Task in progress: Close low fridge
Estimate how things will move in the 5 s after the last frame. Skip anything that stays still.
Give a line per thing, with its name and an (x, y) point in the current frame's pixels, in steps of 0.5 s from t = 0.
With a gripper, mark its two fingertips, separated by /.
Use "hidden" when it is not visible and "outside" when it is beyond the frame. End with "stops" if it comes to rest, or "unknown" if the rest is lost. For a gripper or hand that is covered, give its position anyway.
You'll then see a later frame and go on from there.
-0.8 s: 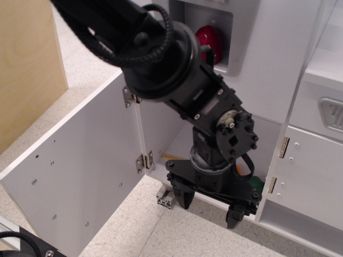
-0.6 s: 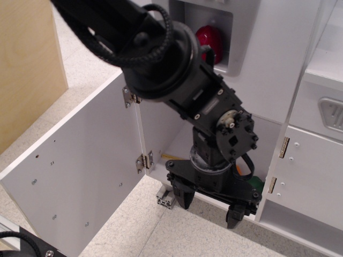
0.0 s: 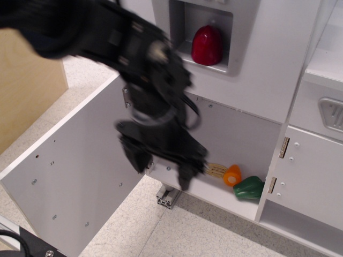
white lower fridge door: (81, 168) (81, 168) (81, 168) (84, 170) (86, 171) (124, 181) (151, 186) (161, 184) (161, 183) (167, 181) (188, 170)
black robot gripper: (140, 172)/(184, 191) (79, 128)/(116, 145) (42, 103)/(74, 118) (50, 116)/(86, 133) (57, 129)/(98, 148) (96, 137)/(136, 148) (118, 142)/(157, 150) (104, 148)/(142, 160) (95, 173)/(130, 185) (118, 185)/(152, 195) (155, 184)/(190, 190)

